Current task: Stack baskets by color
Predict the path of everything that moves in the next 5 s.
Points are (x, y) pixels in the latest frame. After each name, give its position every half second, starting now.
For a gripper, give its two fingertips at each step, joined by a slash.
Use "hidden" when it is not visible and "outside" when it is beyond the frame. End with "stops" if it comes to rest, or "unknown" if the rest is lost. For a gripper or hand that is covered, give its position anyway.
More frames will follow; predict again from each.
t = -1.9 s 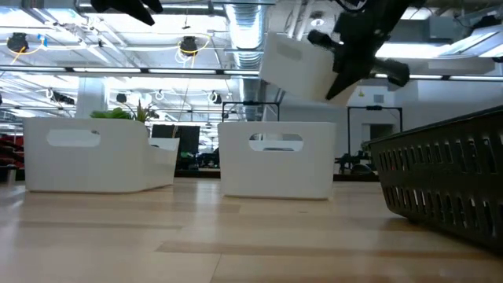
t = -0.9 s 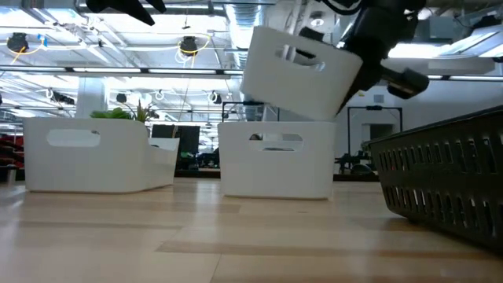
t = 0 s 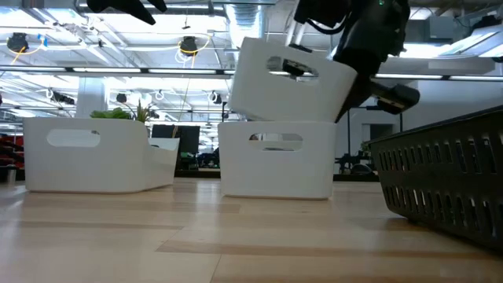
white plastic basket: (292, 85) (295, 92) (288, 106) (283, 135) (281, 141) (281, 141) (281, 141) (276, 137) (268, 123) (282, 128) (290, 139)
white plastic basket: (277, 160) (281, 160) (283, 160) (282, 160) (280, 160) (280, 160) (280, 160) (277, 156) (276, 141) (287, 146) (291, 159)
white plastic basket: (101, 156) (101, 156) (101, 156) (101, 156) (101, 156) (101, 156) (101, 156) (100, 156) (103, 156) (114, 156) (118, 156)
robot's left gripper: (154, 23)/(164, 12) (154, 23)/(164, 12) (154, 23)/(164, 12) (154, 23)/(164, 12) (150, 28)/(161, 15) (115, 67)/(130, 59) (92, 57)/(108, 51) (80, 59)/(97, 54) (81, 59)/(98, 54) stops
robot's right gripper: (323, 136)/(322, 136) (327, 141)/(326, 141) (329, 143)/(321, 140) (332, 145)/(307, 135) (313, 93)/(289, 83) (263, 48)/(253, 52) (175, 87)/(170, 83) (158, 141)/(147, 129) (172, 163)/(159, 153) (181, 152)/(168, 142) (225, 96)/(214, 96)

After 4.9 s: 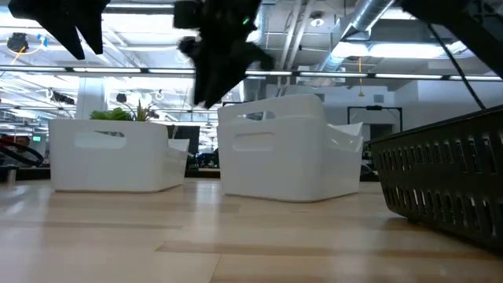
white plastic basket: (290, 139) (290, 139) (290, 139) (303, 143) (317, 146) (322, 148) stops
white plastic basket: (291, 159) (291, 159) (291, 159) (304, 160) (317, 162) (322, 163) stops
white plastic basket: (118, 156) (118, 156) (118, 156) (118, 156) (118, 156) (118, 156) (118, 156) (123, 151) (148, 122) (246, 52) (336, 72)
robot's left gripper: (84, 59)/(99, 54) (86, 58)/(99, 54) (89, 58)/(102, 53) (87, 58)/(101, 54) (86, 59)/(100, 54) (86, 59)/(100, 54) (86, 59)/(100, 54) (86, 59)/(99, 54) (86, 59)/(99, 54) (95, 57)/(108, 53) (103, 54)/(116, 50)
robot's right gripper: (208, 108)/(197, 104) (287, 101)/(282, 104) (328, 154)/(326, 154) (330, 152)/(330, 151) (275, 86)/(273, 86) (216, 99)/(202, 84) (186, 151)/(168, 133) (183, 166)/(171, 154) (183, 147)/(183, 147) (255, 39)/(255, 38) (366, 76)/(366, 76)

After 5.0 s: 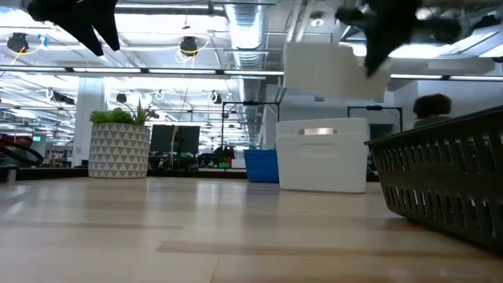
white plastic basket: (322, 148) (323, 147) (331, 145) (337, 145) (341, 146) (332, 145) (303, 145) (279, 146) stops
white plastic basket: (322, 163) (323, 163) (331, 162) (337, 162) (341, 162) (332, 162) (303, 160) (279, 159) stops
white plastic basket: (336, 72) (334, 87) (338, 92) (341, 91) (342, 108) (332, 123) (302, 130) (279, 134) stops
robot's left gripper: (103, 54)/(116, 50) (105, 54)/(120, 48) (105, 54)/(119, 48) (105, 54)/(119, 49) (105, 54)/(119, 49) (105, 54)/(119, 49) (103, 55)/(117, 50) (104, 54)/(117, 49) (105, 54)/(114, 49) (116, 50)/(120, 45) (114, 51)/(117, 46)
robot's right gripper: (366, 76)/(366, 76) (375, 104)/(375, 104) (388, 103)/(388, 103) (391, 104)/(391, 104) (396, 120)/(393, 120) (395, 153)/(379, 151) (305, 135)/(290, 127) (285, 60)/(275, 61) (446, 39)/(442, 52) outside outside

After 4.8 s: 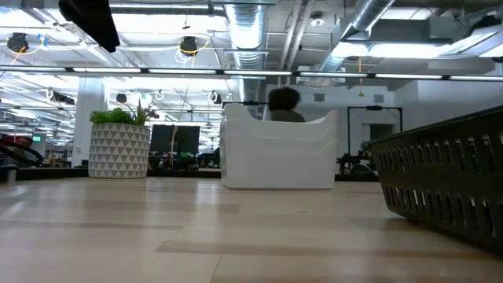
black slotted basket: (457, 179) (457, 179) (457, 179) (457, 179) (455, 180) (452, 180) (452, 180) (456, 181) (453, 182) (442, 182) (418, 180)
black slotted basket: hidden hidden hidden hidden (478, 4) (448, 8) (450, 30) (458, 86) (451, 129) (441, 152) (416, 170)
robot's right gripper: outside outside outside outside outside (478, 13)/(479, 15) outside outside outside outside (367, 156)/(384, 161)

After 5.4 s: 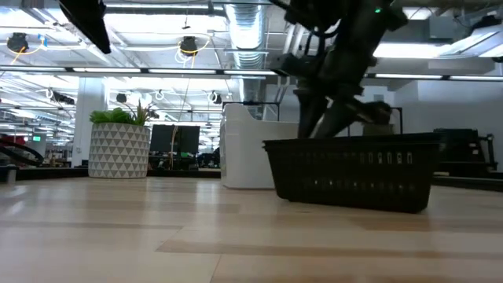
black slotted basket: hidden hidden hidden hidden hidden hidden hidden hidden (4, 161) (19, 164) (20, 164)
robot's left gripper: (110, 52)/(108, 47) (61, 56)/(54, 46) outside outside outside outside outside outside outside (51, 108)/(33, 107) outside
robot's right gripper: (297, 146)/(311, 152) (270, 58)/(279, 72) outside/(142, 12) (2, 23)/(33, 43) outside outside outside outside outside outside/(14, 121) outside/(0, 94)

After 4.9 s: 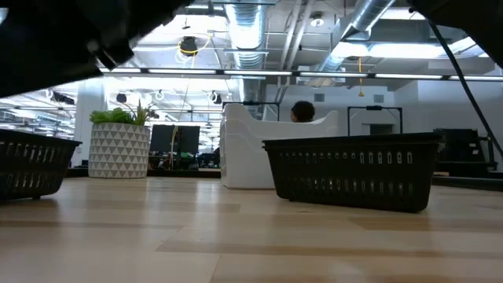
black slotted basket: (20, 164) (20, 164) (24, 165) (34, 165) (44, 165) (52, 166) (60, 167) (91, 149) (205, 63) (322, 39) (371, 65)
robot's left gripper: outside outside outside outside outside outside outside outside outside (28, 131)/(23, 124) (37, 132)/(32, 123)
robot's right gripper: outside (26, 127)/(32, 119) (32, 134)/(36, 126) (56, 152)/(52, 142) (25, 80)/(24, 79) (34, 110)/(30, 103) (41, 180)/(35, 165) (41, 173)/(41, 172) (162, 48)/(162, 48) (325, 5)/(325, 5) (358, 64)/(359, 64)

